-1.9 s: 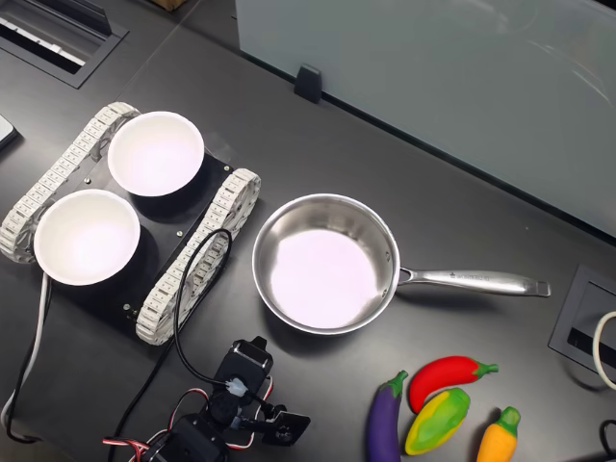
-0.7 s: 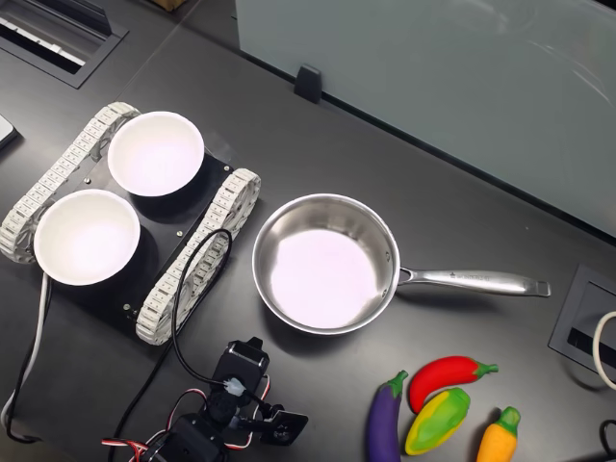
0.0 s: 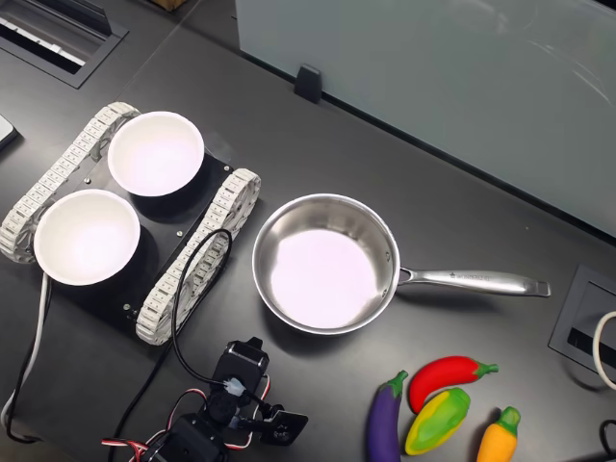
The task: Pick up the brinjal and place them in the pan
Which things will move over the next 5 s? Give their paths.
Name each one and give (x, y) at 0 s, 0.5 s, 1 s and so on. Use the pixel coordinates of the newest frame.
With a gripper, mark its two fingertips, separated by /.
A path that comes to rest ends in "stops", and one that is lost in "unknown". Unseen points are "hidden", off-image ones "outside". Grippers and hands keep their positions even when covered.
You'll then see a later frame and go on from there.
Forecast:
black robot gripper: (256, 339)/(254, 345) (256, 339)/(254, 345) (255, 337)/(253, 343) (265, 338)/(262, 344) (274, 339)/(272, 346) (293, 343)/(289, 349) (325, 350)/(320, 357) (357, 358)/(351, 364) (376, 360)/(367, 379) (381, 363)/(374, 397) (372, 375)/(376, 419)

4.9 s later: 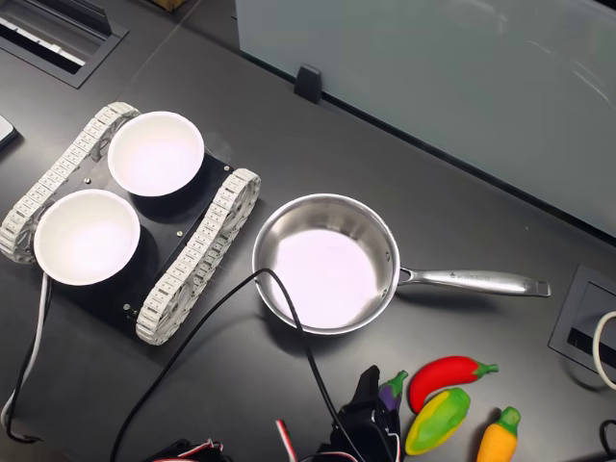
purple toy brinjal: (385, 426) (385, 426) (385, 426) (385, 426) (385, 426) (385, 426) (385, 426) (386, 425) (386, 423) (392, 415) (410, 397)
red toy chili pepper: (445, 375) (445, 375) (445, 375) (445, 375) (445, 375) (445, 375) (445, 375) (447, 377) (452, 380) (456, 382) (456, 383)
green and yellow toy papaya: (438, 421) (438, 421) (438, 421) (438, 421) (439, 420) (440, 418) (442, 416) (447, 416) (453, 419) (460, 423) (467, 427)
black robot gripper: (373, 369)/(373, 413) (365, 400)/(385, 446) (371, 422)/(398, 459) (372, 423)/(404, 452) (371, 420)/(407, 445) (369, 413)/(407, 438) (367, 407)/(408, 432) (369, 406)/(409, 430) (371, 407)/(406, 429) (383, 402)/(406, 421) (410, 384)/(418, 406)

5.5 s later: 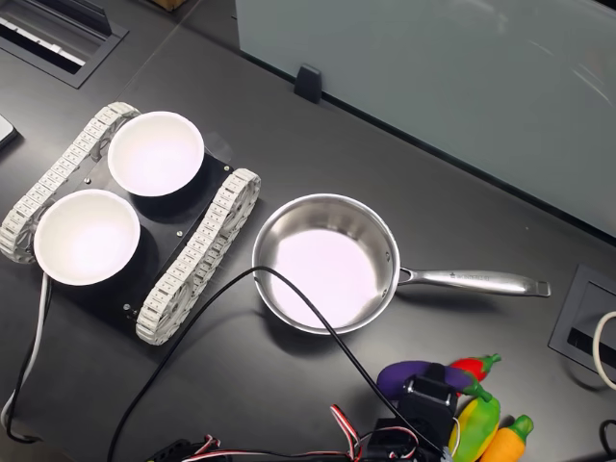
purple toy brinjal: (429, 380) (449, 366) (427, 322) (369, 293) (310, 264) (306, 265) (316, 258) (324, 257) (332, 257) (329, 258) (325, 259)
black robot gripper: (437, 366)/(429, 391) (465, 356)/(451, 379) (441, 312)/(430, 334) (380, 282)/(371, 303) (319, 251)/(311, 272) (314, 252)/(307, 272) (323, 245)/(317, 267) (333, 245)/(325, 266) (340, 245)/(332, 266) (337, 246)/(329, 266) (333, 246)/(325, 266)

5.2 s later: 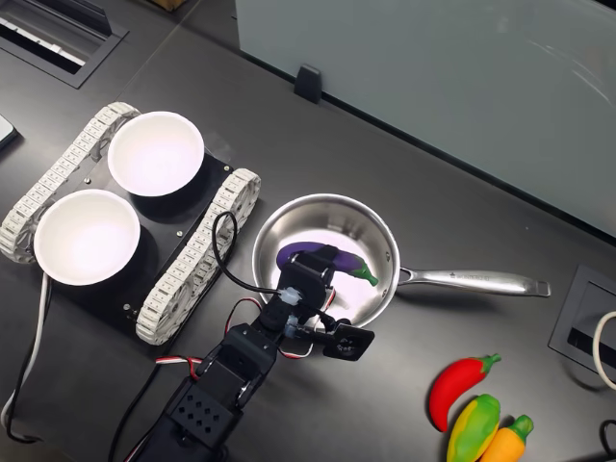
purple toy brinjal: (323, 259) (313, 240) (331, 262) stops
black robot gripper: (331, 246)/(323, 267) (323, 219)/(313, 267) (323, 203)/(310, 269) (322, 209)/(307, 271) (317, 238)/(300, 281) (294, 258)/(279, 299) (273, 285)/(260, 323) (264, 313)/(253, 340) (265, 334)/(259, 345) (265, 338)/(261, 345) (267, 339)/(263, 345)

